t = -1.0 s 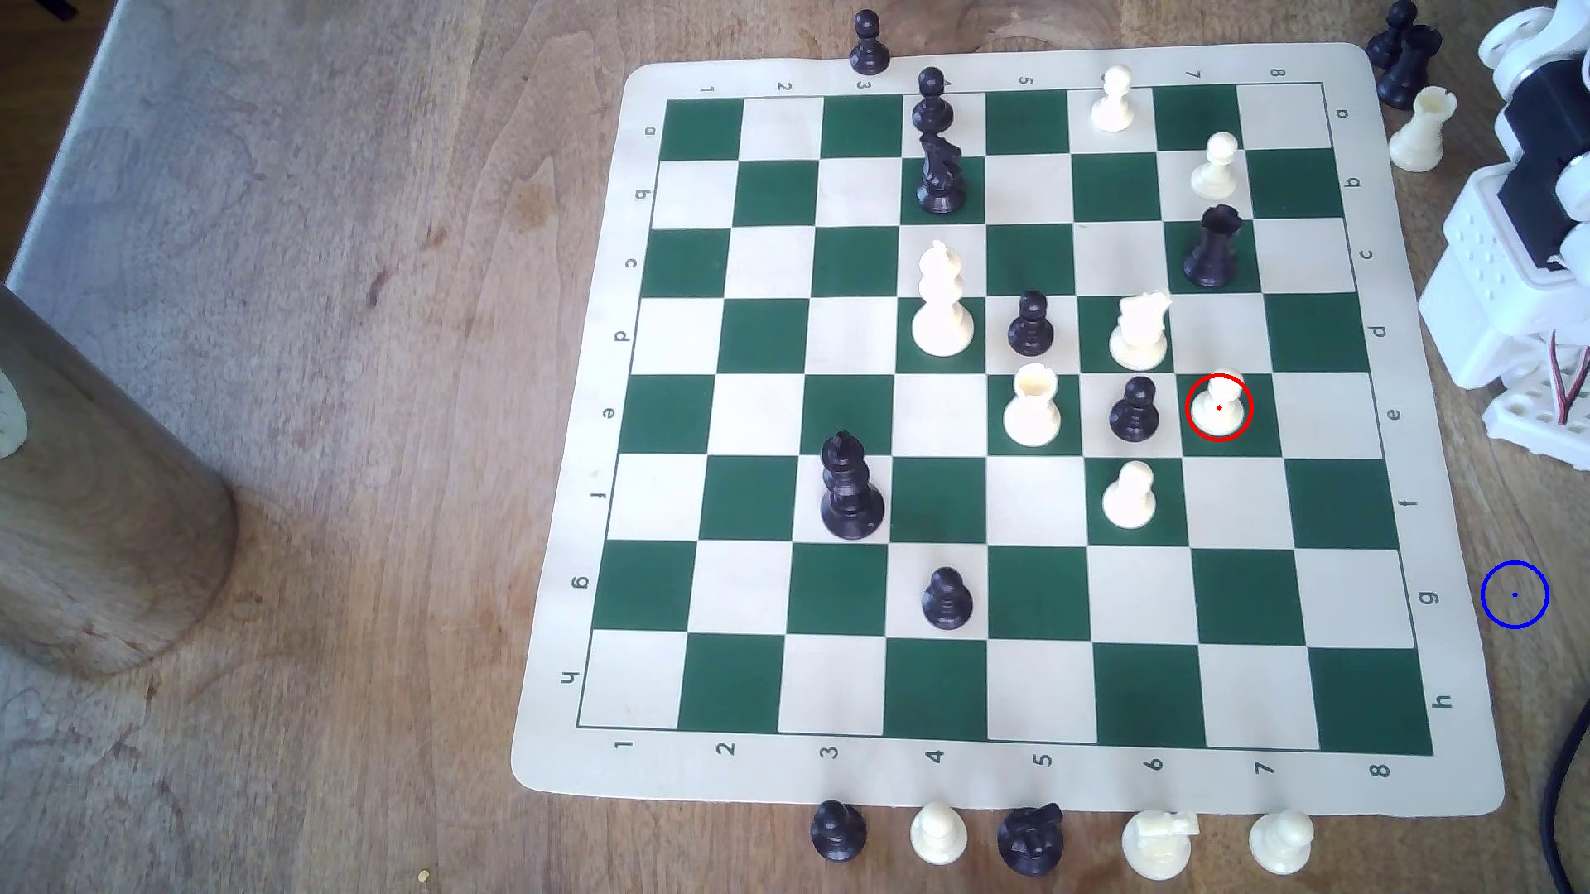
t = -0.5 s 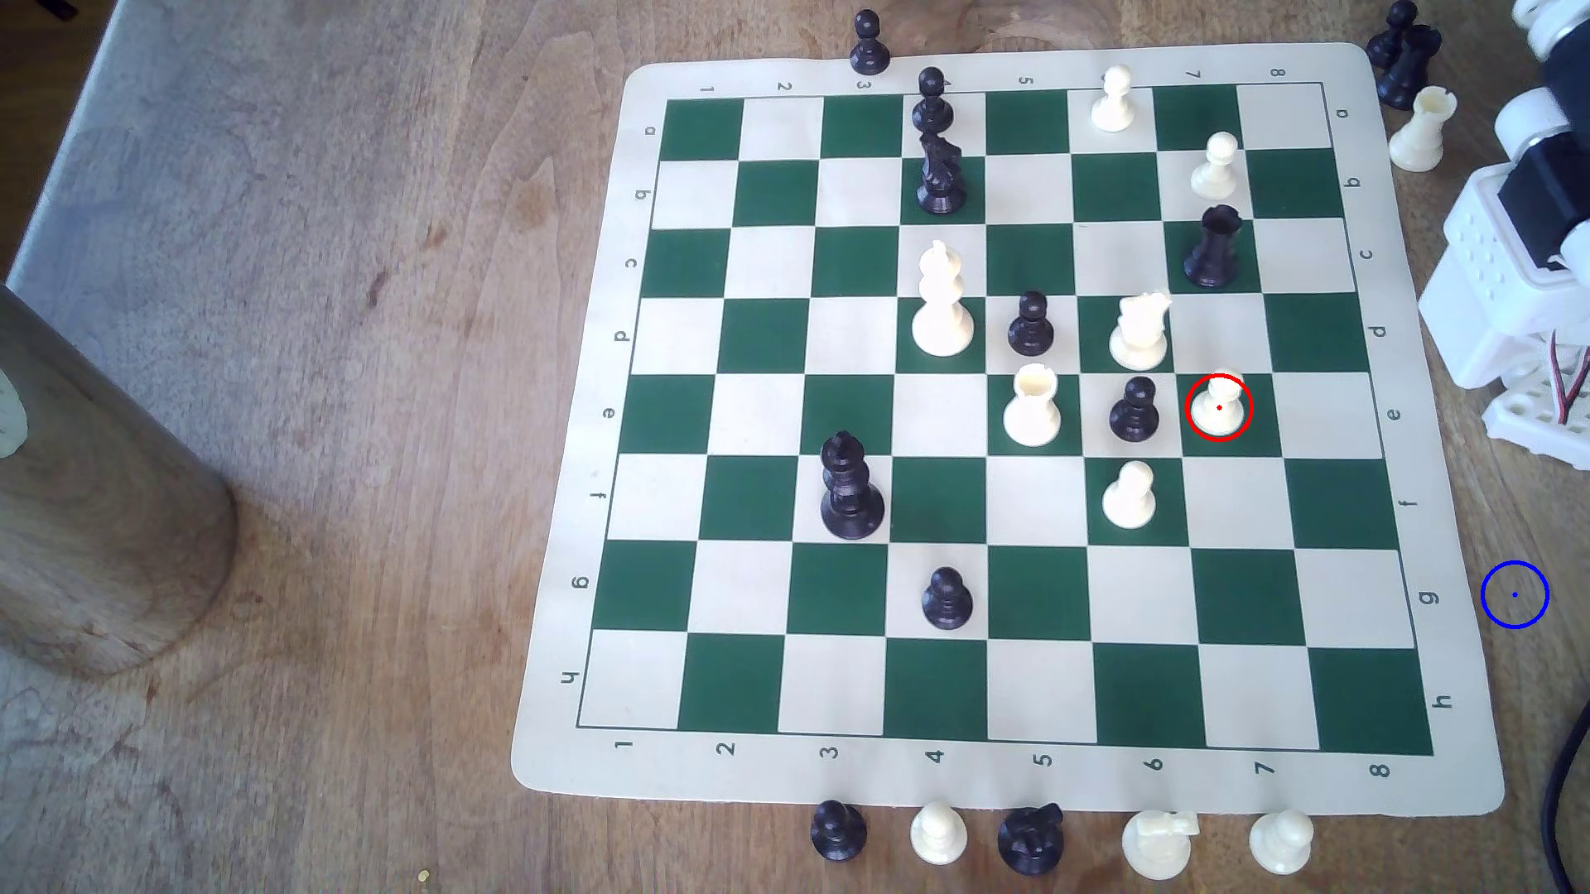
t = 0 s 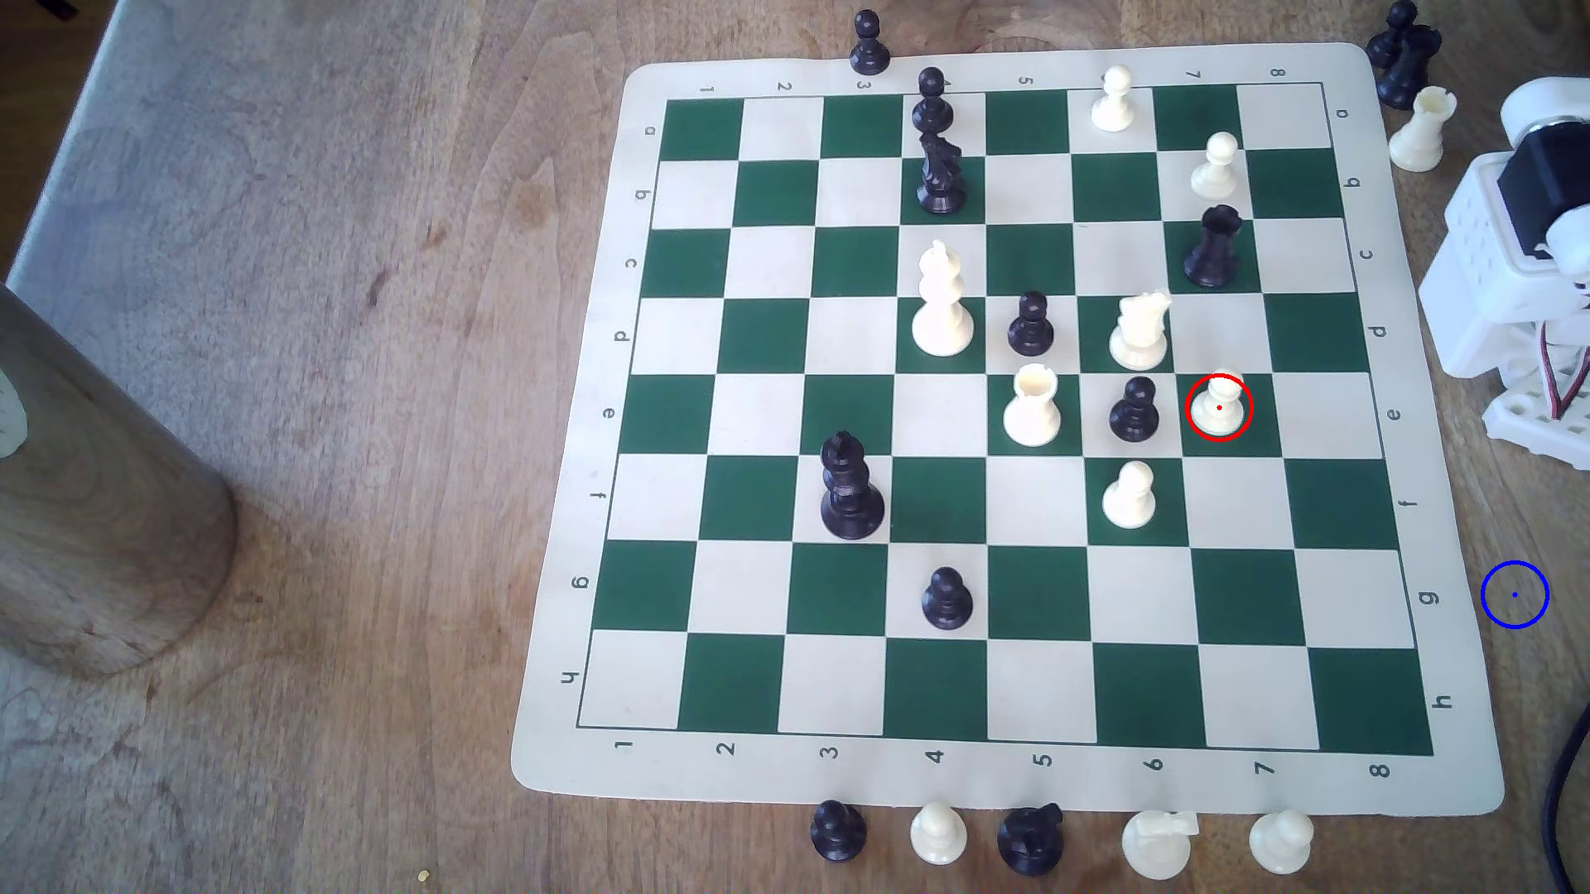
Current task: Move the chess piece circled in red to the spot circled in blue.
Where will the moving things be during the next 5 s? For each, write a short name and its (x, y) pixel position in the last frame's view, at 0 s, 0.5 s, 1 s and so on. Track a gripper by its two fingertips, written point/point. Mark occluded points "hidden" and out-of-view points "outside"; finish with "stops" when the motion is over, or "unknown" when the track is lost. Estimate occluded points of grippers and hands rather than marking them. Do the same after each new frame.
white pawn: (1217, 405) (1217, 405) (1217, 405) (1217, 405) (1217, 405) (1217, 405) (1220, 398) (1246, 393) (1352, 438) (1465, 543) hidden
gripper: outside (1115, 46)/(1115, 43) (1266, 256)/(1266, 251) (1231, 334)/(1229, 295) (1224, 384)/(1223, 340) (1203, 408)/(1203, 370) (1205, 415)/(1206, 391) (1213, 404)/(1214, 391) (1354, 449)/(1349, 434) (1499, 548)/(1486, 534) (1555, 619)/(1539, 607)

